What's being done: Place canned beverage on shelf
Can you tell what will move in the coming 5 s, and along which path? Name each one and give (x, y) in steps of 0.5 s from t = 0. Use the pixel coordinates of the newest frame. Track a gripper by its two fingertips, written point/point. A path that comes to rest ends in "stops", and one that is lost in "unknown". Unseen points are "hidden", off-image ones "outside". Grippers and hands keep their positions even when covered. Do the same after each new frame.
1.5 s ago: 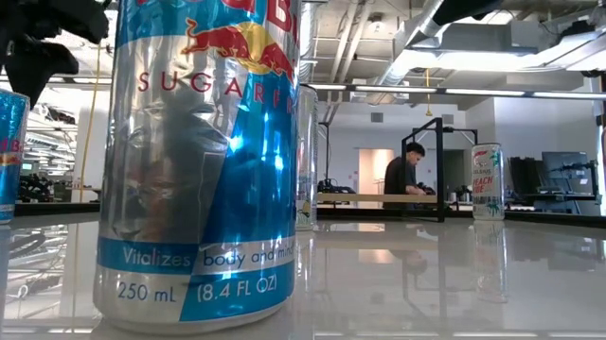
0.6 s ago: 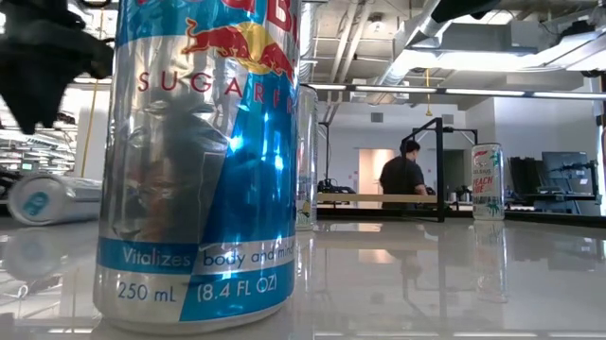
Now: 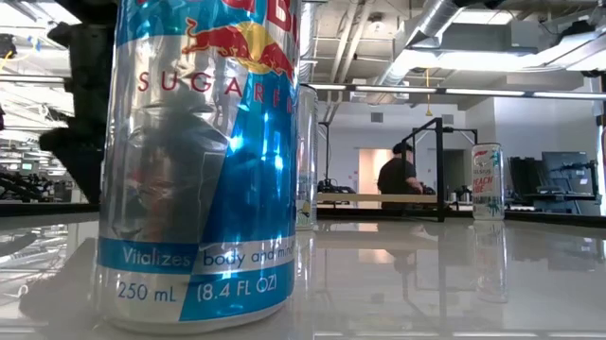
robot's left gripper: (102, 202)/(128, 199) (111, 194)/(126, 184) (214, 123)/(179, 132) (238, 156)/(209, 169) (233, 204)/(200, 216) (189, 211)/(165, 212) (200, 115)/(178, 107) outside outside (225, 14)/(215, 12) outside
robot's right gripper: outside/(460, 3) outside/(459, 4) outside/(448, 11) outside/(447, 13) outside/(448, 13) outside/(447, 12) outside outside outside outside outside

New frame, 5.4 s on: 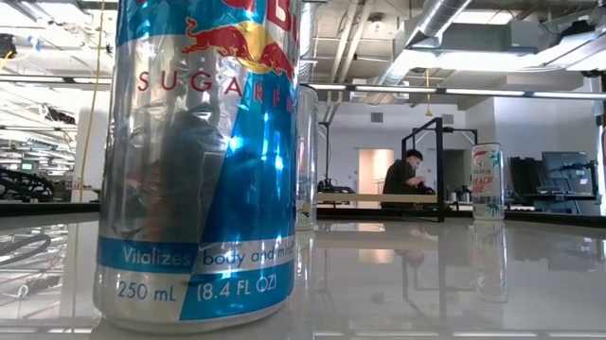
blue and silver Red Bull can: hidden hidden hidden (301, 26) (319, 106) (339, 145) (333, 149) (329, 155) stops
robot's left gripper: outside (240, 0)/outside (234, 5)/(230, 9) (181, 31)/(181, 37) (190, 24)/(186, 20) (191, 35)/(188, 29) (189, 42)/(187, 37) (188, 45)/(185, 42) stops
robot's right gripper: outside outside outside (302, 8)/(304, 17) (316, 92)/(312, 96) (339, 125)/(332, 131) (332, 129)/(326, 134) (328, 127)/(322, 133) (324, 120)/(319, 125) (342, 78)/(338, 87) (349, 117)/(349, 117)

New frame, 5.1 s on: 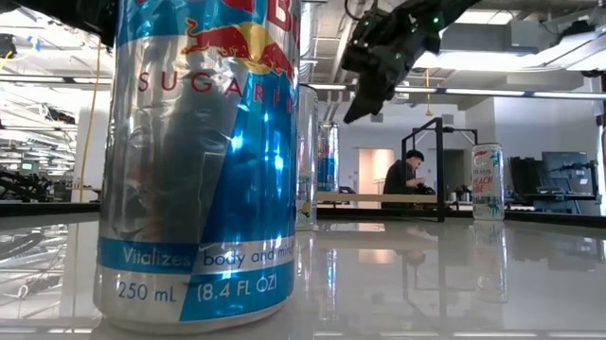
robot's left gripper: (188, 47)/(185, 43) (188, 48)/(185, 43) (187, 50)/(184, 44) (186, 53)/(183, 48) (185, 57)/(181, 53) (185, 58)/(181, 54) (184, 58)/(181, 54) (184, 58)/(181, 54) (188, 54)/(179, 44) (239, 20)/outside (278, 40)/(259, 16)
robot's right gripper: (344, 121)/(344, 122) (335, 164)/(335, 164) (328, 160)/(328, 160) (317, 148)/(317, 148) (310, 144)/(310, 144) (310, 140)/(310, 140) (310, 140)/(311, 140) (315, 142)/(315, 141) (332, 138)/(332, 138) (392, 24)/(392, 24) outside

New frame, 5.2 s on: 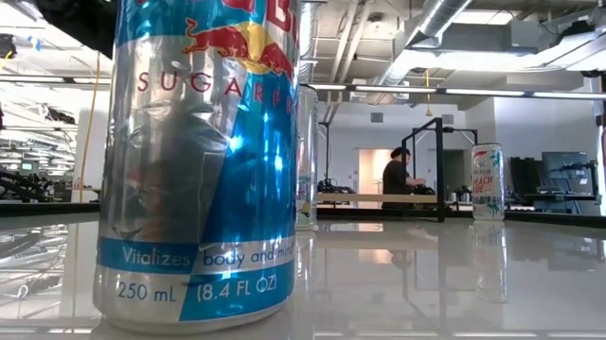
white and orange Celsius can: (293, 157) (293, 157) (301, 155) (323, 108) (349, 132) (354, 147) stops
robot's left gripper: (293, 71)/(282, 54) (323, 114)/(312, 97) (324, 116)/(319, 106) (354, 55)/(361, 47) (361, 114)/(369, 106) (367, 119)/(376, 113) (357, 97)/(372, 85) (269, 39)/(279, 27) (201, 48)/(194, 22) (182, 71)/(175, 52) (182, 73)/(176, 56)
robot's right gripper: outside outside outside (457, 14)/(456, 14) (456, 14)/(455, 14) (458, 16)/(458, 16) (453, 21)/(453, 21) (375, 75)/(375, 75) (355, 107)/(355, 107) (348, 137)/(348, 137) (351, 141)/(351, 141)

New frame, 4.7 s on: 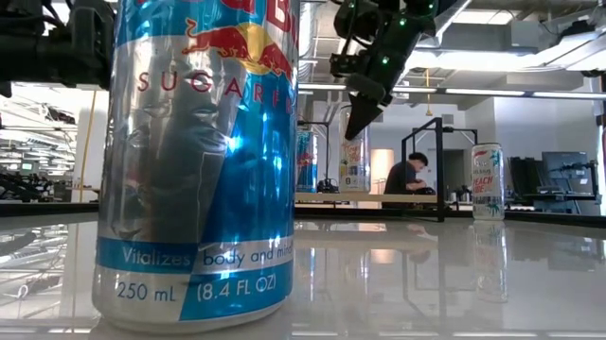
robot's right gripper: (347, 139)/(347, 139) (350, 140)/(350, 140) (348, 140)/(348, 140) (366, 147)/(366, 147) (365, 148)/(365, 148) (358, 145)/(358, 145) (353, 141)/(353, 141) (355, 152)/(355, 152) (358, 177)/(358, 176) (351, 167)/(352, 167) (355, 164)/(355, 164)

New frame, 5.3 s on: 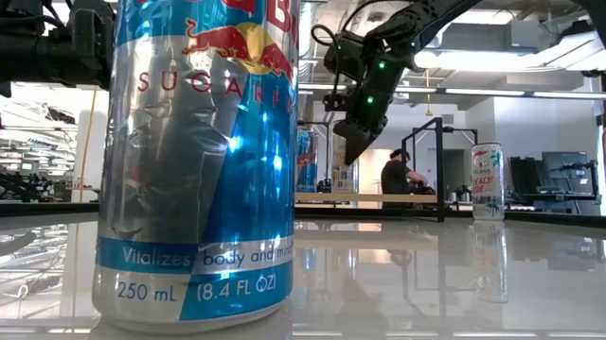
white Celsius Peach Vibe can: (488, 181) (488, 181) (488, 181) (488, 181) (488, 181) (488, 181) (488, 181) (487, 181) (486, 181) (468, 151) (441, 107)
robot's right gripper: (347, 164)/(347, 163) (346, 159)/(346, 159) (348, 152)/(349, 151) (426, 63)/(426, 63) (487, 103)/(497, 101) (475, 123)/(511, 118) (465, 128)/(504, 121) (462, 149)/(501, 148) (466, 152)/(502, 149) (458, 137)/(481, 136) (413, 51)/(432, 49)

